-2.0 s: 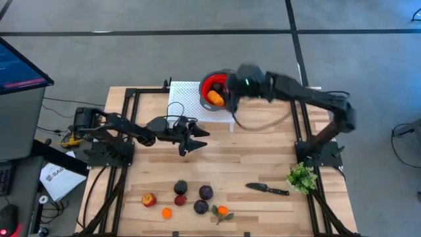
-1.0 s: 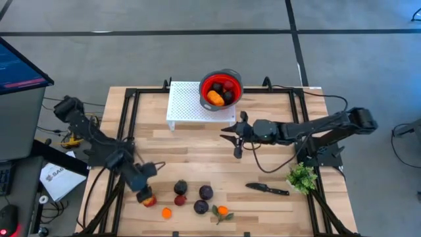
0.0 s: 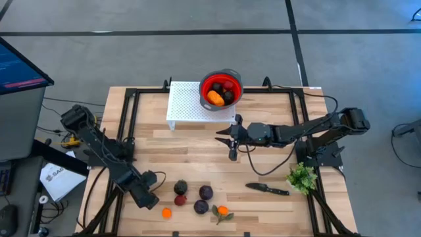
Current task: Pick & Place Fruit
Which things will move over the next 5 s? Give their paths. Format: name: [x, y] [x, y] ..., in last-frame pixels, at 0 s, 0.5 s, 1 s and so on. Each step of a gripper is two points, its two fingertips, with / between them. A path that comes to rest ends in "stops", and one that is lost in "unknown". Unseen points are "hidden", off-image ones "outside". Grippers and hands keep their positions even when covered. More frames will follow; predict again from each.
red-yellow apple: hidden [207, 138] [211, 115] [217, 84] [219, 85] stops
dark mangosteen with green cap: [181, 188] [187, 187] [187, 187] [185, 189] [185, 188] [185, 188] [185, 188] [185, 188] [185, 188] [185, 188] [192, 172]
robot's left gripper: [142, 194]/[151, 202] [182, 165]/[186, 173] [220, 95]/[224, 104] [213, 83]/[219, 90] [215, 85]/[222, 92] [217, 85]/[223, 92] [216, 83]/[223, 92] [202, 116]/[202, 132] [180, 168]/[177, 182] [188, 181]/[185, 194] [190, 180]/[189, 191]
robot's right gripper: [215, 138]/[216, 133] [232, 146]/[232, 142] [239, 145]/[240, 141] [239, 142]/[240, 138] [237, 140]/[239, 136] [237, 140]/[239, 136] [236, 139]/[238, 136] [228, 137]/[230, 134] [218, 141]/[219, 137] [217, 143]/[218, 139] [219, 146]/[220, 142]

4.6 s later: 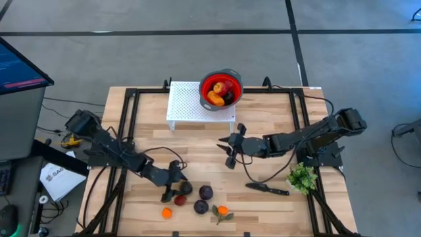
dark mangosteen with green cap: [185, 188] [195, 166] [203, 139] [199, 132] [199, 130] [201, 135] [207, 143] [204, 139] [204, 137] [206, 134] [208, 140]
robot's left gripper: [187, 181]/[185, 194] [193, 175]/[192, 185] [203, 133]/[204, 140] [200, 127]/[196, 136] [200, 124]/[196, 133] [201, 125]/[196, 136] [204, 127]/[206, 141] [203, 129]/[207, 143] [204, 131]/[207, 139] [208, 129]/[207, 135] [207, 127]/[204, 133]
robot's right gripper: [217, 145]/[218, 140] [223, 147]/[224, 143] [220, 156]/[222, 151] [205, 144]/[211, 130] [194, 135]/[203, 120] [195, 137]/[200, 129] [208, 148]/[211, 140] [203, 145]/[206, 136] [205, 145]/[209, 134] [206, 145]/[212, 132] [200, 137]/[207, 124]

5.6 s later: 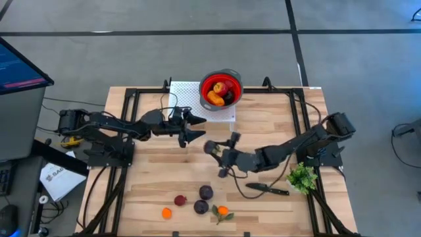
dark mangosteen with green cap: [210, 147] [237, 120] [233, 88] stops
small red pomegranate: [180, 200] [180, 200] [180, 200] [180, 200] [180, 200] [180, 200] [180, 200] [180, 200] [186, 187] [200, 160] [201, 159]
robot's left gripper: [207, 121]/[206, 132] [204, 132]/[205, 143] [204, 136]/[204, 146] [204, 136]/[204, 147] [204, 136]/[204, 147] [204, 145]/[203, 156] [189, 183]/[185, 196] [180, 192]/[181, 204] [185, 188]/[186, 195] [209, 157]/[206, 165] [207, 159]/[202, 166]
robot's right gripper: [209, 151]/[212, 142] [236, 125]/[240, 117] [231, 94]/[237, 86] [232, 95]/[238, 87] [227, 89]/[235, 80] [225, 112]/[230, 99] [222, 144]/[226, 132] [219, 150]/[223, 137] [222, 158]/[226, 144] [215, 165]/[214, 150] [205, 166]/[198, 153]

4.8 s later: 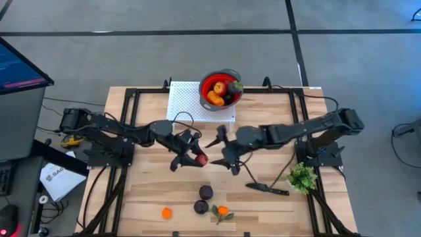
small red pomegranate: [201, 159] hidden hidden hidden [210, 164] [204, 163] stops
robot's left gripper: [207, 159]/[203, 166] [208, 157]/[203, 165] [207, 140]/[205, 151] [198, 147]/[200, 156] [196, 159]/[197, 167] [198, 162]/[196, 173] [209, 157]/[211, 168] [205, 156]/[208, 166] [206, 159]/[206, 171] [202, 159]/[206, 169] [201, 159]/[204, 166]
robot's right gripper: [211, 163]/[206, 149] [201, 168]/[196, 158] [218, 171]/[216, 162] [215, 172]/[218, 166] [211, 171]/[215, 162] [222, 164]/[225, 154] [232, 159]/[237, 150] [229, 160]/[234, 151] stops

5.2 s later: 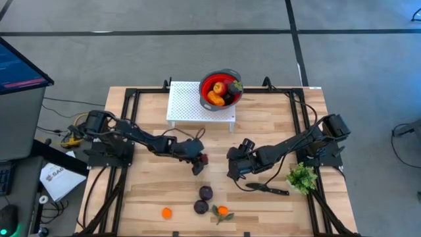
small red pomegranate: [203, 159] [206, 117] [208, 83] [208, 82] [209, 88] stops
small orange: [166, 213] [166, 213] [166, 213] [166, 213] [166, 213] [167, 213] [167, 213] [167, 213] [176, 191] [196, 134] [207, 92]
robot's left gripper: [205, 157]/[207, 163] [209, 102]/[213, 112] [210, 78]/[215, 86] [207, 76]/[214, 85] [204, 72]/[212, 83] [192, 143]/[190, 155] [170, 197]/[165, 213] [171, 205]/[167, 219] [173, 207]/[170, 215] [205, 144]/[206, 153] [206, 85]/[210, 91]
robot's right gripper: [229, 162]/[233, 152] [227, 162]/[232, 152] [225, 161]/[230, 151] [225, 161]/[230, 152] [225, 161]/[230, 152] [220, 159]/[224, 149] [216, 158]/[220, 148] [215, 159]/[219, 149] [215, 159]/[219, 149] [222, 164]/[226, 154] [222, 162]/[226, 152]

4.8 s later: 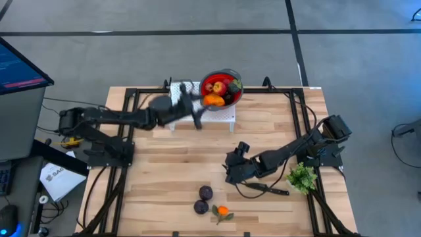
small orange: [208, 100] [209, 91] [210, 93] [209, 95] stops
dark purple plum: [206, 192] [206, 192] [206, 192] [206, 192] [206, 192] [206, 192] [206, 192] [207, 192] [207, 183] [210, 127] [219, 98]
robot's left gripper: [210, 97]/[214, 104] [206, 85]/[210, 90] [211, 88]/[215, 93] [209, 87]/[215, 95] [204, 89]/[208, 99] [193, 142]/[193, 150] [184, 162]/[184, 169] stops
robot's right gripper: [222, 165]/[226, 155] [221, 158]/[226, 148] [220, 157]/[225, 148] [220, 157]/[225, 148] [217, 156]/[221, 146] [206, 178]/[205, 166] [209, 200]/[204, 183] [206, 203]/[201, 188] [206, 190]/[204, 178] [202, 128]/[205, 117] [214, 96]/[220, 87]

